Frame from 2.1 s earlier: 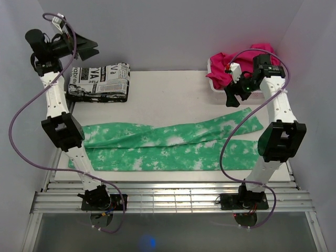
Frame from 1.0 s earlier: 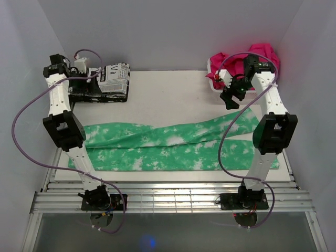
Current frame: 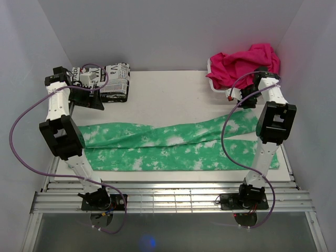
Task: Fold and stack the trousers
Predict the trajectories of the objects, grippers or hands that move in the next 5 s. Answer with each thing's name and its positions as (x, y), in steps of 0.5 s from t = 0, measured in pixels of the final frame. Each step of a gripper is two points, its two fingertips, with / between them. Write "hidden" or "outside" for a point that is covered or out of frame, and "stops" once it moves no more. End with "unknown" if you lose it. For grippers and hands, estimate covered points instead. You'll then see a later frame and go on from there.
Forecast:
green tie-dye trousers: (173, 145) (173, 145) (173, 145) (171, 146) (167, 148) (164, 149) (164, 149) (165, 146) (164, 135) (163, 126) (162, 127)
robot's left gripper: (92, 106)/(104, 108) (90, 107)/(102, 108) (74, 110)/(87, 109) (79, 125)/(88, 132) (87, 137)/(92, 148) (90, 147)/(91, 151) (92, 148)/(92, 148) (100, 153)/(100, 153) (95, 131)/(95, 131) (92, 121)/(92, 121) (89, 125)/(89, 125)
robot's right gripper: (244, 109)/(243, 101) (241, 117)/(238, 109) (239, 111)/(239, 111) (254, 113)/(254, 113) (254, 143)/(254, 143) (253, 153)/(253, 153) (251, 163)/(251, 163) (252, 149)/(252, 149) (259, 127)/(259, 127) (260, 120)/(260, 120) (261, 129)/(261, 129)

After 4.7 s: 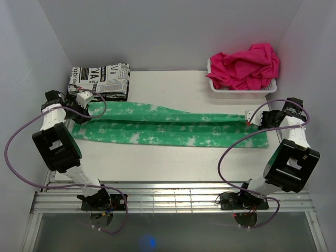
green tie-dye trousers: (163, 125) (161, 128) (160, 131) (165, 134) (174, 130) (176, 129) (176, 129) (176, 129) (175, 129) stops
robot's left gripper: (90, 118)/(90, 118) (90, 131)/(90, 131) (92, 139)/(92, 139) (95, 146)/(95, 146) (109, 142)/(109, 142) (112, 139)/(112, 139) (111, 138)/(111, 138) (111, 136)/(111, 136) (109, 133)/(109, 133) (110, 145)/(110, 145) (112, 149)/(112, 149)
robot's right gripper: (261, 119)/(261, 119) (259, 135)/(259, 135) (263, 143)/(265, 130) (221, 107)/(223, 99) (182, 122)/(182, 122) (142, 141)/(142, 141) (131, 146)/(131, 146) (119, 141)/(119, 141) (119, 142)/(119, 142) (120, 140)/(120, 140) (124, 145)/(124, 145)

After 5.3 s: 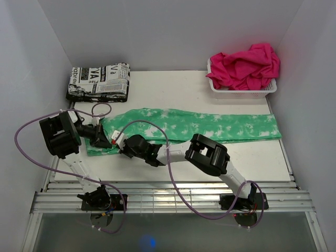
green tie-dye trousers: (173, 130) (170, 128) (169, 129) (164, 128) (160, 125) (161, 128) (161, 130) (161, 130) (161, 130) (165, 131) (166, 131)
robot's left gripper: (111, 146)/(111, 146) (104, 144)/(104, 144) (103, 146)/(103, 146) (98, 143)/(98, 143) (91, 134)/(91, 135) (91, 133)/(91, 134) (86, 129)/(91, 134) (88, 110)/(100, 119) (91, 130)/(101, 126) (96, 130)/(105, 128) (95, 124)/(105, 124)
robot's right gripper: (121, 147)/(121, 147) (116, 147)/(116, 147) (147, 127)/(150, 119) (181, 144)/(181, 138) (182, 139)/(182, 139) (184, 147)/(184, 147) (195, 154)/(195, 142) (239, 134)/(247, 131) (237, 146)/(243, 147) (250, 135)/(258, 135) (269, 141)/(280, 143)

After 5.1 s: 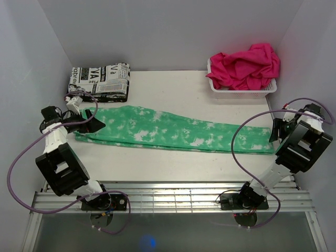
green tie-dye trousers: (166, 131) (166, 131) (165, 130) (175, 129) (172, 130) (171, 130) (171, 130) (170, 129) (156, 128) (148, 127) (143, 127)
robot's left gripper: (95, 124)/(105, 124) (93, 123)/(103, 124) (89, 123)/(101, 124) (86, 126)/(98, 125) (86, 128)/(98, 127) (85, 127)/(97, 126) (85, 129)/(97, 127) (82, 134)/(95, 132) (86, 141)/(97, 139) stops
robot's right gripper: (269, 141)/(280, 143) (266, 142)/(271, 143) (265, 139)/(265, 139) (275, 126)/(275, 126) (274, 140)/(278, 141) (268, 144)/(279, 147) (266, 143)/(266, 143) (260, 134)/(261, 134) (222, 116)/(222, 116) (180, 119)/(181, 119) (161, 127)/(161, 127)

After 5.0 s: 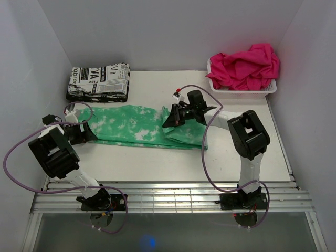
robot's left gripper: (86, 140)/(97, 138) (86, 140)/(97, 138) (93, 140)/(103, 138) (119, 124)/(128, 125) (137, 127)/(145, 125) (142, 127)/(148, 124) (144, 125)/(146, 124) (145, 124)/(145, 124) (138, 118)/(145, 119) (145, 128)/(150, 128) (147, 132)/(151, 131)
robot's right gripper: (163, 126)/(163, 126) (154, 130)/(155, 130) (145, 122)/(150, 123) (195, 109)/(203, 109) (202, 129)/(209, 132) (199, 129)/(203, 132) (201, 133)/(201, 133) (202, 134)/(202, 134) (200, 131)/(205, 134) (199, 137)/(202, 142) (204, 147)/(205, 147)

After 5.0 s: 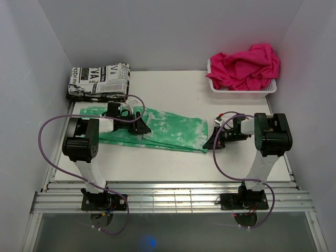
green tie-dye trousers: (144, 129) (148, 129) (152, 129) (168, 128) (174, 124) (171, 122) (164, 123) (160, 126) (158, 127) (156, 127) (155, 127)
robot's left gripper: (146, 132)/(151, 131) (146, 133)/(150, 132) (126, 120)/(131, 118) (97, 129)/(106, 125) (110, 131)/(114, 128) (125, 135)/(125, 135) stops
robot's right gripper: (203, 147)/(204, 148) (211, 135)/(217, 139) (210, 136)/(210, 136) (229, 128)/(229, 128) (230, 114)/(230, 114) (213, 102)/(213, 102) (177, 106)/(177, 106) (157, 113)/(157, 113) (143, 118)/(143, 119) (133, 123)/(133, 123) (129, 129)/(130, 129)

